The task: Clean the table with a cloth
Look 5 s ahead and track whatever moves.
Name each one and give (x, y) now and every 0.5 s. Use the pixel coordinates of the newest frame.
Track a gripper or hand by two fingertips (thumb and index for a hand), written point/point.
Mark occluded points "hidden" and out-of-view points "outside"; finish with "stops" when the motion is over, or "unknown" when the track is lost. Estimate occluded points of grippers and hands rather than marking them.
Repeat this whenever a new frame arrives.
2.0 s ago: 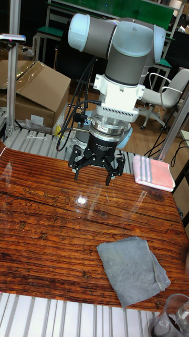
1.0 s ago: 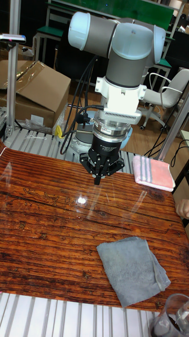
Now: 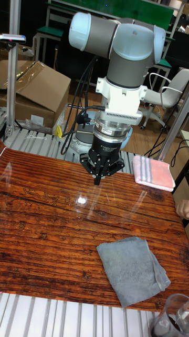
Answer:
gray cloth: (133, 270) (133, 270) (133, 270) (133, 270) (133, 270) (133, 270) (117, 267) (36, 254) (4, 248) stops
black two-finger gripper: (95, 185)/(98, 185) (95, 185)/(98, 185) (95, 185)/(98, 186) (95, 186)/(98, 186) (94, 186)/(98, 187) (93, 190)/(105, 190) (92, 193)/(110, 194) (94, 198)/(112, 197) (95, 199)/(113, 198) (94, 198)/(113, 197) (93, 198)/(113, 196)
human hand: (186, 217)/(182, 216) (186, 217)/(182, 216) (186, 217)/(182, 216) (186, 217)/(182, 216) (181, 221)/(176, 220) (157, 238)/(147, 237) (131, 252)/(118, 249) (97, 251)/(86, 247) (100, 243)/(92, 239) (128, 230)/(122, 228) (156, 216)/(152, 217)

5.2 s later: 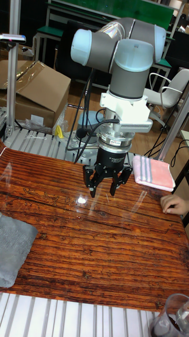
gray cloth: (3, 248) (3, 248) (3, 248) (3, 248) (3, 248) (3, 248) (10, 227) (19, 200) (27, 173) stops
black two-finger gripper: (93, 198)/(113, 196) (84, 198)/(105, 196) (67, 206)/(89, 203) (44, 221)/(69, 214) (34, 229)/(62, 219) (25, 237)/(56, 224) (18, 240)/(50, 226) (11, 244)/(43, 229) (3, 248)/(36, 231) (3, 245)/(38, 232) (4, 239)/(40, 229)
human hand: (167, 211)/(164, 212) (166, 212)/(164, 212) (166, 212)/(164, 212) (148, 214)/(143, 215) (101, 221)/(92, 220) (54, 228)/(41, 226) (79, 219)/(69, 217) (110, 208)/(104, 206) (141, 197)/(139, 194) (149, 202)/(148, 200) (156, 206)/(155, 205)

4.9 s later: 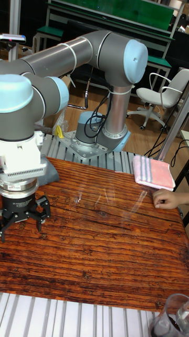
black two-finger gripper: (3, 243)/(40, 232) (8, 224)/(43, 216) (12, 210)/(45, 203) (14, 197)/(45, 192) (15, 183)/(45, 179) (16, 172)/(45, 169) (16, 167)/(44, 164) (17, 165)/(44, 162) (17, 167)/(43, 163) (18, 169)/(43, 164) (17, 169)/(41, 164)

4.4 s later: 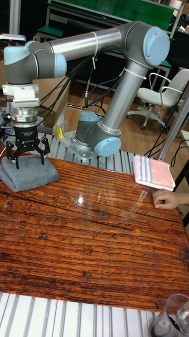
gray cloth: (27, 173) (27, 173) (27, 173) (27, 173) (27, 174) (26, 175) (27, 179) (29, 186) (31, 193) (31, 195) (30, 196)
black two-finger gripper: (18, 169)/(43, 164) (17, 169)/(41, 164) (16, 168)/(40, 164) (15, 168)/(39, 163) (19, 169)/(36, 165) (23, 170)/(33, 168) (27, 173)/(33, 172) (31, 180)/(36, 179) (36, 186)/(40, 186) (35, 188)/(39, 188) (34, 189)/(39, 188)

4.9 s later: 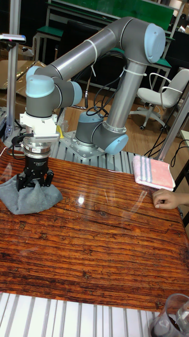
gray cloth: (30, 196) (32, 195) (34, 194) (37, 194) (43, 195) (49, 196) (64, 200) (81, 202) (93, 204) (98, 205) (104, 206)
black two-finger gripper: (34, 189)/(38, 188) (36, 189)/(40, 188) (39, 189)/(43, 188) (42, 189)/(46, 189) (48, 190)/(52, 190) (54, 192)/(58, 191) (70, 197)/(73, 197) (87, 200)/(91, 200) (99, 202)/(103, 202) (104, 202)/(108, 202) (110, 203)/(114, 203)
human hand: (156, 206)/(155, 205) (156, 206)/(155, 205) (156, 206)/(155, 205) (156, 206)/(155, 205) (156, 206)/(155, 205) (156, 206)/(155, 205) (156, 206)/(155, 205) (156, 206)/(156, 204) (158, 207)/(158, 204) (161, 207)/(162, 204) (162, 206)/(162, 203)

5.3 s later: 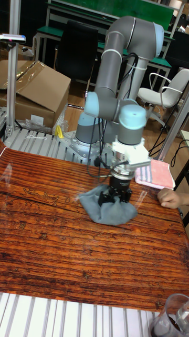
gray cloth: (108, 206) (122, 208) (131, 210) (133, 212) (134, 213) (134, 215) (135, 223) (137, 232) (132, 233) (123, 232) (114, 231)
black two-finger gripper: (114, 204)/(118, 203) (128, 207)/(132, 207) (137, 209)/(141, 209) (139, 209)/(142, 209) (139, 211)/(143, 211) (140, 214)/(144, 214) (141, 222)/(145, 221) (143, 229)/(146, 228) (138, 230)/(142, 229) (130, 229)/(133, 228) (121, 228)/(125, 227)
human hand: (162, 205)/(162, 202) (169, 206)/(168, 203) (171, 205)/(170, 203) (167, 203)/(167, 200) (165, 203)/(166, 200) stops

